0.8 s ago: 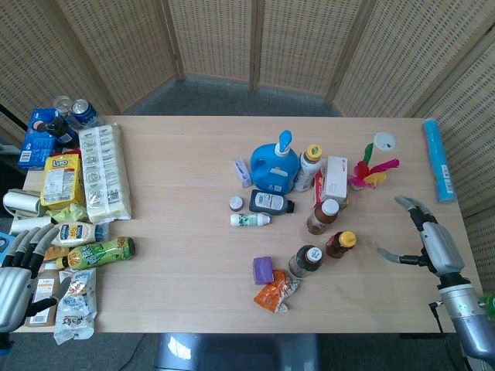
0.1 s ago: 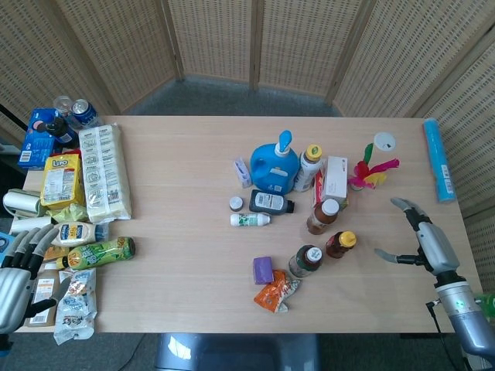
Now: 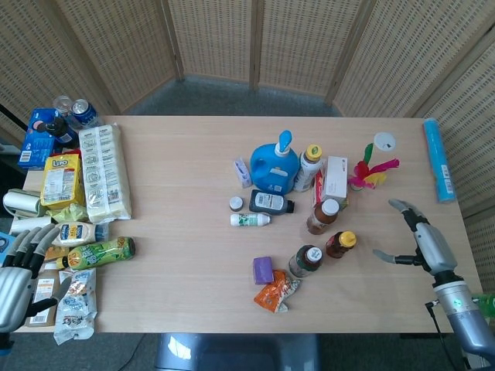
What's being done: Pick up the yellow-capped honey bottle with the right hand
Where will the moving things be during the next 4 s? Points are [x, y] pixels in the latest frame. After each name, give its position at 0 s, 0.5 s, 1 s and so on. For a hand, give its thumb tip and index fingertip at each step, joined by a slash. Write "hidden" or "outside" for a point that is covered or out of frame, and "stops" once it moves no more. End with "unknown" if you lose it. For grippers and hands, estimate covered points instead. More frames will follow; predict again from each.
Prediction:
yellow-capped honey bottle: [340, 244] [340, 244] [340, 244] [340, 244] [341, 244] [349, 238] [367, 227] [385, 201] [385, 183]
left robot hand: [70, 277]/[60, 228] [74, 277]/[64, 227] [77, 277]/[68, 226] [70, 278]/[60, 228] [65, 278]/[55, 229] [64, 277]/[54, 228] [68, 276]/[58, 227] [70, 277]/[60, 229] [56, 283]/[45, 233]
right robot hand: [374, 251]/[389, 201] [362, 256]/[376, 209] [350, 260]/[360, 216] [341, 258]/[348, 217] [337, 253]/[343, 221] [345, 245]/[353, 222] [361, 233]/[371, 211] [379, 209]/[392, 185] [377, 192]/[390, 166]

